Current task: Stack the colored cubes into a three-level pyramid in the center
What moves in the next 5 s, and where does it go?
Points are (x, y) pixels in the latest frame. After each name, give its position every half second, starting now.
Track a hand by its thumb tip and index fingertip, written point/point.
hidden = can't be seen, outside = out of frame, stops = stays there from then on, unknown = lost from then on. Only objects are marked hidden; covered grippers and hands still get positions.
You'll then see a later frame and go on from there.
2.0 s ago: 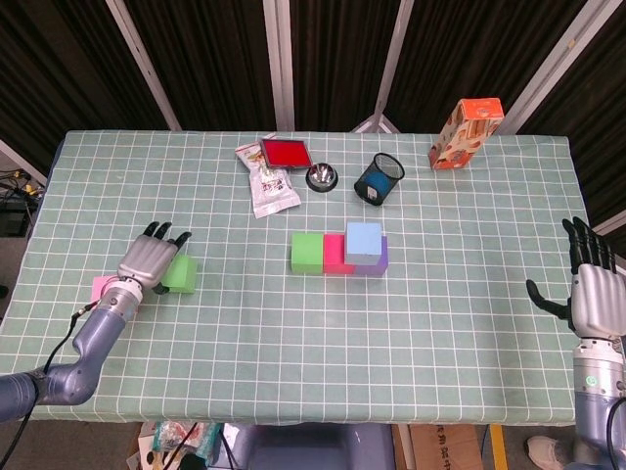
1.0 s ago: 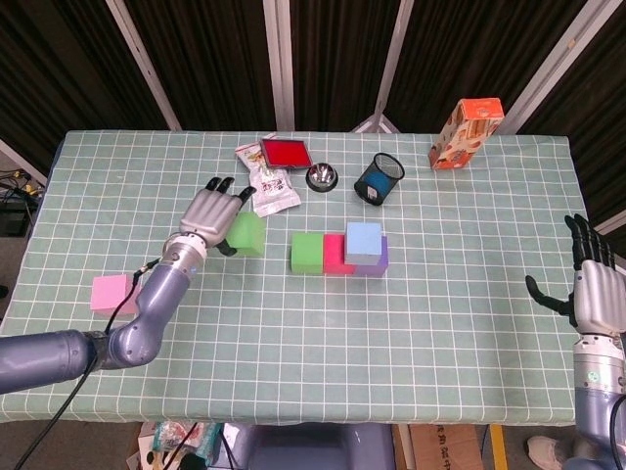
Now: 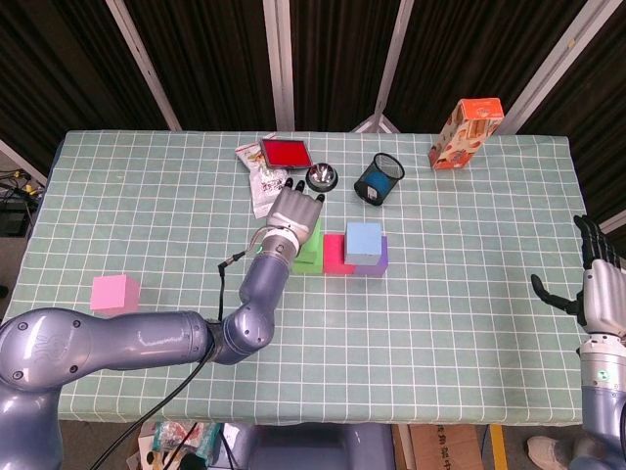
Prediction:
green cube: (302, 240) (306, 238) (314, 239) (322, 240) stops
left robot hand: (299, 251)/(323, 195) (303, 249)/(325, 193) (311, 250)/(332, 194) (320, 251)/(340, 196) (323, 252)/(342, 197) stops

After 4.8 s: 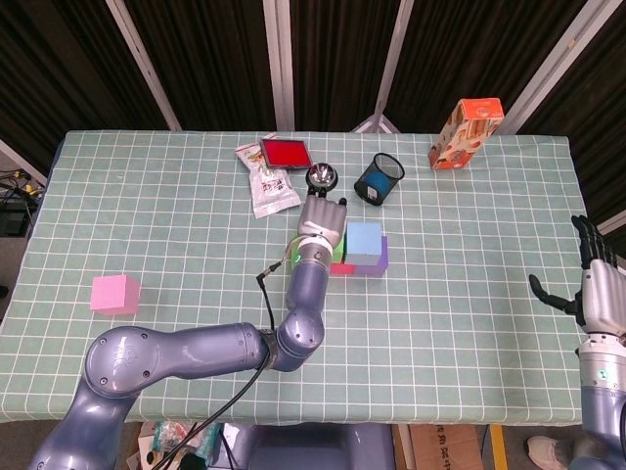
left robot hand: (326, 252)/(344, 199) (326, 251)/(344, 199) (327, 251)/(344, 199) (328, 252)/(345, 200) (328, 253)/(345, 201) (328, 253)/(346, 202) (327, 254)/(346, 202) (326, 254)/(346, 201) (316, 254)/(340, 196) (293, 252)/(313, 188) (229, 251)/(241, 181)

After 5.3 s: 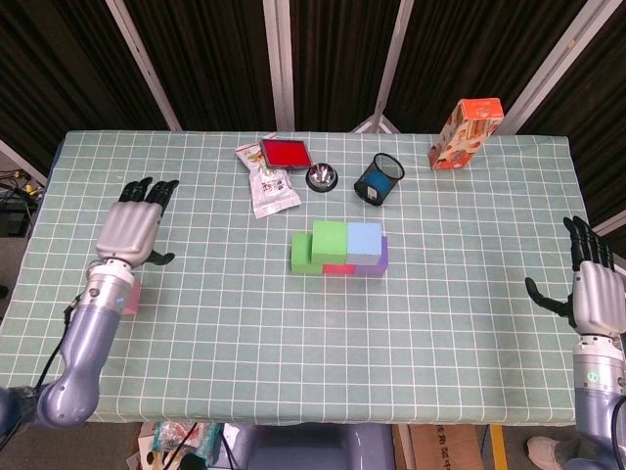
pink cube: (115, 295) (115, 295) (115, 295) (115, 295) (115, 295) (120, 294) (148, 281) (209, 249) (279, 224) (323, 218) (348, 222)
left robot hand: (174, 256)/(178, 181) (116, 305)/(115, 230) (84, 314)/(78, 243) (83, 313)/(80, 246) (102, 312)/(102, 248) (117, 311)/(119, 249) (143, 299)/(148, 236) (203, 267)/(218, 199) (273, 241)/(292, 171) (320, 235)/(334, 167) (343, 236)/(359, 171)
right robot hand: (527, 278)/(565, 217) (521, 279)/(556, 218) (516, 282)/(550, 220) (514, 283)/(547, 222) (514, 282)/(548, 221) (513, 282)/(547, 221) (512, 282)/(546, 222) (515, 280)/(551, 219) (520, 279)/(559, 218) (524, 278)/(565, 218) (528, 277)/(569, 218)

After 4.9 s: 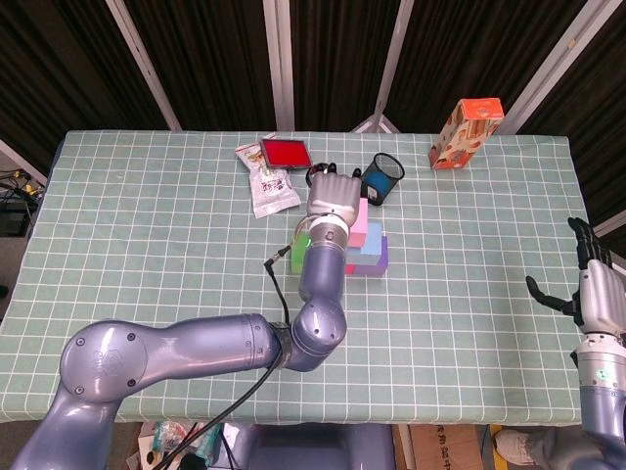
left robot hand: (342, 236)/(359, 170) (344, 238)/(361, 175) (345, 240)/(363, 177) (345, 242)/(363, 178) (345, 243)/(362, 178) (345, 243)/(362, 180) (346, 242)/(363, 179) (352, 243)/(369, 179) (351, 244)/(368, 181) (345, 245)/(361, 184) (339, 244)/(354, 183)

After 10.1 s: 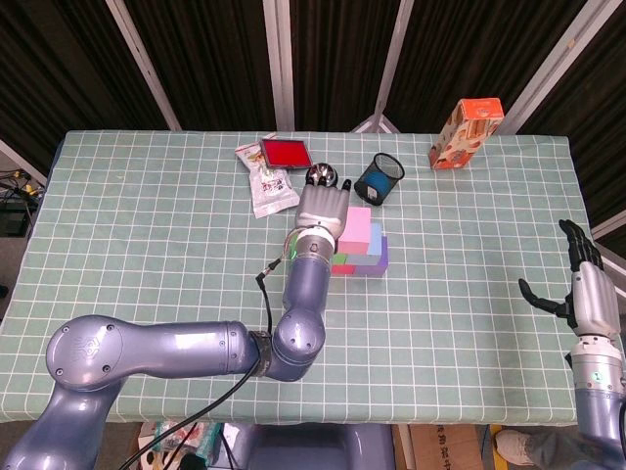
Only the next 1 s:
left robot hand: (335, 247)/(348, 180) (342, 244)/(358, 167) (232, 211)/(238, 128)

